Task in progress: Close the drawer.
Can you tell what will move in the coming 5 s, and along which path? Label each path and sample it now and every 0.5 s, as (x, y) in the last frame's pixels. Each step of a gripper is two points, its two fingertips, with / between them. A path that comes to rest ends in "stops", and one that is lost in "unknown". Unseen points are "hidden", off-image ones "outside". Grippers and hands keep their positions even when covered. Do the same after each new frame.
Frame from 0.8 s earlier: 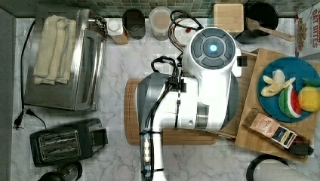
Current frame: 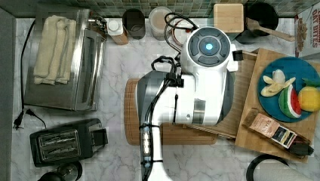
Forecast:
wooden drawer with black handle: (219, 90) (219, 90) (219, 90) (219, 90) (219, 90) (219, 90) (219, 90) (219, 90) (223, 91) (233, 94) (247, 98)
small green bowl: (222, 78) (222, 78) (222, 78) (222, 78) (222, 78) (222, 78) (222, 78) (222, 78) (225, 78) (235, 81) (249, 84)
gripper: (195, 73)/(191, 70) (185, 64)/(181, 61) (165, 68)/(160, 65) (155, 66)/(151, 64) (165, 73)/(161, 72) (165, 71)/(161, 70) (167, 68)/(163, 67) (172, 71)/(169, 70) (180, 78)/(177, 77) (190, 80)/(186, 79) (207, 83)/(203, 83)

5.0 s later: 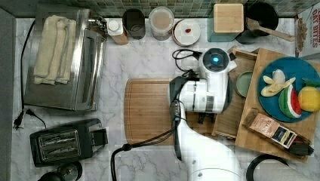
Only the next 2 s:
wooden drawer with black handle: (247, 98) (266, 102) (270, 103) stops
gripper: (207, 83)/(203, 83) (226, 88)/(222, 88) (231, 89)/(227, 89) stops

